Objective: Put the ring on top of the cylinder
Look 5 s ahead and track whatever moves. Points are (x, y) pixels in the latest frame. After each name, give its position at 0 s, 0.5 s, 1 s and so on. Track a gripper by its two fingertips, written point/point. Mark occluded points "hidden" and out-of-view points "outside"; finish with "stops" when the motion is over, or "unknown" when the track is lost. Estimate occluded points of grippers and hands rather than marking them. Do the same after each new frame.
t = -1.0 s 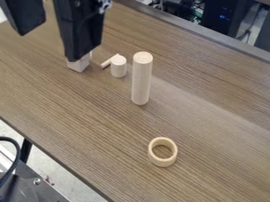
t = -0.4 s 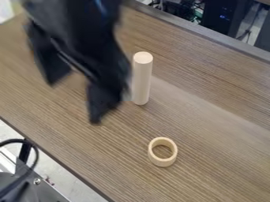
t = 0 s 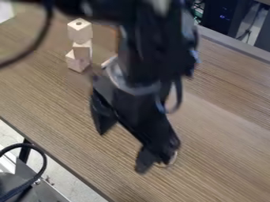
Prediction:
wooden ring: (163, 152) (163, 152) (163, 152) hidden hidden (169, 139) (174, 137) (181, 135) (174, 125) (145, 97) (113, 42)
black robot gripper: (102, 134)/(140, 172) (97, 158)/(135, 187) (94, 170)/(131, 196) (117, 170)/(154, 195) (140, 171)/(176, 195) (149, 159)/(184, 180) (155, 149)/(188, 166) (163, 142)/(194, 155) (155, 129)/(187, 140) (126, 102)/(159, 112) (95, 49)/(127, 54)

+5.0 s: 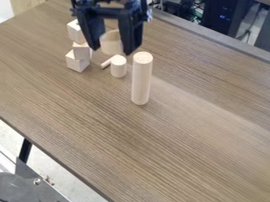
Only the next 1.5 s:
wooden ring: (113, 42) (117, 39) (128, 41) (139, 43)
black robot gripper: (95, 49)/(127, 54) (99, 46)/(131, 51) (110, 47)/(142, 54) (121, 49)/(152, 56)

